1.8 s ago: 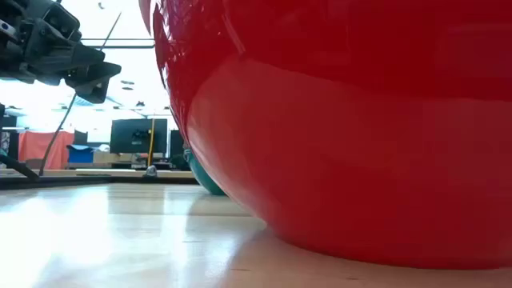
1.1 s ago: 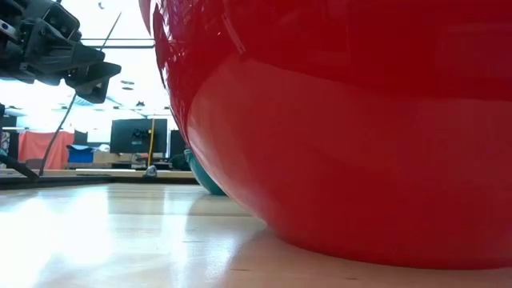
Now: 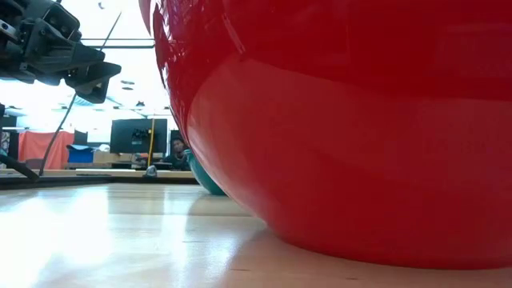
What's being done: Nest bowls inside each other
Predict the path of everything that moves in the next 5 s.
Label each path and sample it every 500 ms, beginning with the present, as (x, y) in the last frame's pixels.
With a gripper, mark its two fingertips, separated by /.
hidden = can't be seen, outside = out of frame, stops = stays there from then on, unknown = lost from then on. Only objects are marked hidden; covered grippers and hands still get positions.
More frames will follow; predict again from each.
robot's left gripper: (117, 69)/(103, 58) (117, 69)/(103, 58) (118, 66)/(104, 55) (120, 31)/(106, 12) (114, 19)/(96, 2) (140, 22)/(132, 7) (166, 21)/(163, 9) (168, 18)/(167, 7) (168, 16)/(167, 5) (168, 15)/(167, 5) (171, 21)/(170, 11)
robot's right gripper: (394, 74)/(395, 79) (394, 74)/(395, 79) (394, 74)/(395, 79) (394, 74)/(395, 79) (395, 68)/(396, 73) (382, 53)/(383, 57) (331, 110)/(333, 110) (308, 144)/(323, 147) (308, 170)/(318, 170) (305, 156)/(306, 156) (300, 107)/(300, 107)

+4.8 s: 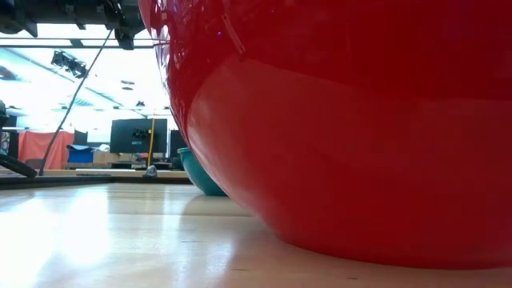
large red bowl: (384, 112) (384, 112) (384, 112) (384, 112) (394, 113) (398, 113) stops
robot's left gripper: (168, 15)/(167, 5) (185, 37)/(185, 28) stops
robot's right gripper: (302, 131)/(303, 131) (313, 65)/(314, 67) (335, 53)/(335, 56) (350, 84)/(350, 88) (341, 70)/(343, 84) (366, 90)/(368, 92) (426, 142)/(414, 135) (433, 150)/(417, 143) (427, 130)/(413, 125) (434, 169)/(416, 159) (430, 140)/(428, 140)

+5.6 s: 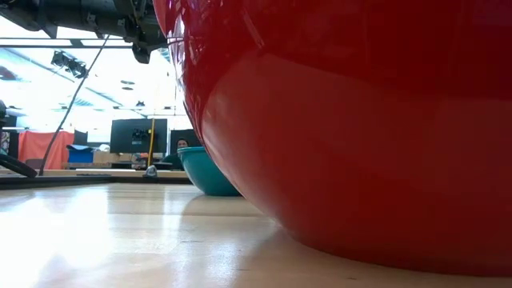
teal bowl: (225, 170) (225, 170) (225, 170) (225, 170) (225, 170) (225, 170) (225, 170) (224, 170) (221, 164) (220, 134) hidden
robot's left gripper: (188, 37)/(188, 27) (188, 34)/(188, 25) (188, 28)/(188, 19) (188, 30)/(188, 20) (185, 47)/(184, 37) (196, 61)/(193, 51) (197, 109)/(186, 115) (206, 141)/(190, 158) (195, 167)/(188, 174) (189, 144)/(189, 144) (204, 91)/(204, 91)
robot's right gripper: outside outside outside outside (379, 28)/(366, 41) (362, 72)/(364, 78) (375, 104)/(376, 108) (367, 101)/(368, 106) stops

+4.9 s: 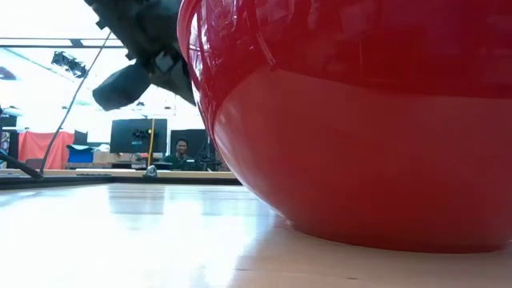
robot's left gripper: (201, 99)/(201, 99) (225, 43)/(225, 43) outside outside outside outside (310, 19)/outside (314, 30)/(289, 16) outside (217, 14)/(197, 12) outside
robot's right gripper: (364, 100)/(365, 105) (368, 96)/(369, 101) (368, 80)/(369, 87) (368, 83)/(369, 89) (369, 82)/(370, 88) (372, 84)/(373, 90) (371, 83)/(372, 90) (370, 82)/(371, 89) (376, 88)/(378, 95) (376, 139)/(381, 146) (337, 177)/(348, 183)

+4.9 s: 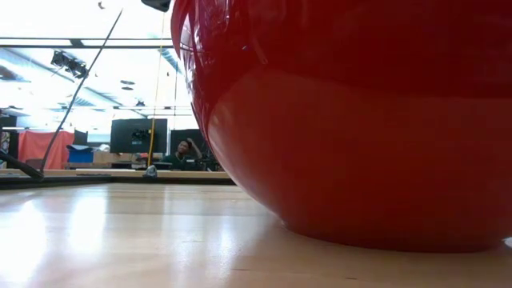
robot's left gripper: outside outside (194, 3)/outside (188, 44)/(174, 36) (201, 115)/(193, 118) (204, 128)/(196, 132) (225, 167)/(219, 175) (260, 155)/(257, 162) (258, 154)/(258, 161) (259, 152)/(259, 158) (265, 134)/(264, 140)
robot's right gripper: (345, 171)/(355, 177) (335, 191)/(341, 192) (330, 140)/(330, 140) (364, 131)/(356, 138) (349, 164)/(342, 169) (341, 150)/(336, 156) (386, 156)/(378, 165) (341, 172)/(333, 179) (318, 165)/(319, 167) (319, 154)/(319, 157) (324, 129)/(324, 136)

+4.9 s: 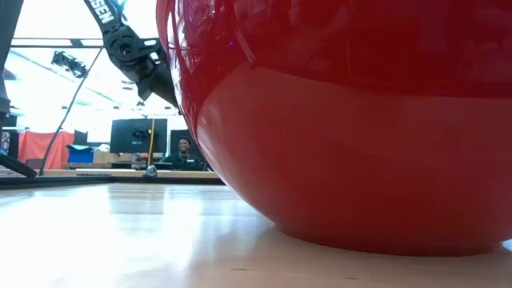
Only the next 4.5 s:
robot's left gripper: (263, 139)/(263, 145) (273, 111)/(270, 114) (280, 60)/(274, 58) (279, 29)/(265, 18) (296, 70)/(279, 65) (275, 31)/(250, 19) outside (184, 35)/(171, 24) (145, 49)/(134, 38) (136, 64)/(124, 54)
robot's right gripper: (321, 139)/(322, 145) (331, 92)/(328, 105) (343, 70)/(337, 86) (373, 53)/(355, 73) (430, 72)/(399, 90) (440, 36)/(409, 61) outside/(388, 22) (400, 32)/(391, 46) (419, 18)/(409, 33) (399, 18)/(393, 32)

